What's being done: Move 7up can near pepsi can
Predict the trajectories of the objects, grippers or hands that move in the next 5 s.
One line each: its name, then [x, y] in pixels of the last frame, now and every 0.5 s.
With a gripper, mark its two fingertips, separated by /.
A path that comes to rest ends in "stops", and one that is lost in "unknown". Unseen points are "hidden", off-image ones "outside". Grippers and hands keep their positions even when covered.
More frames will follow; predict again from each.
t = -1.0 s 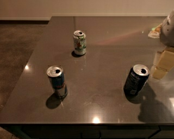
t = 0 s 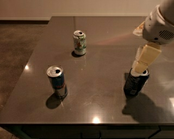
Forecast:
robot gripper with tan fingers: [134, 74]/[134, 33] [117, 68]/[122, 30] [101, 64]/[112, 30] [91, 62]/[104, 30] [85, 61]/[99, 30] [80, 59]/[95, 30] [76, 57]/[92, 29] [74, 53]/[89, 28] [71, 48]/[87, 26] [69, 46]/[84, 27] [71, 43]/[81, 31]

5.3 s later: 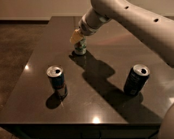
green and white 7up can: [80, 42] [82, 41] [85, 42] [90, 43] [94, 45] [100, 47] [108, 48] [115, 51] [118, 56] [120, 59] [123, 61]
robot gripper with tan fingers: [72, 42]/[80, 34] [73, 41]/[81, 34] [76, 41]/[83, 34] [80, 42]/[87, 35] [84, 43]/[91, 36] [89, 45]/[96, 38] [98, 45]/[103, 38] [106, 48]/[111, 41] [109, 53]/[114, 45] [111, 56]/[115, 48] [114, 58]/[118, 50]

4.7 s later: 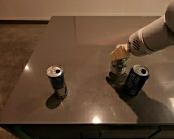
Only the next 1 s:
green and white 7up can: [120, 59] [123, 62] [124, 68]
robot gripper with tan fingers: [111, 57]/[116, 49] [112, 60]/[121, 51] [107, 64]/[129, 52]

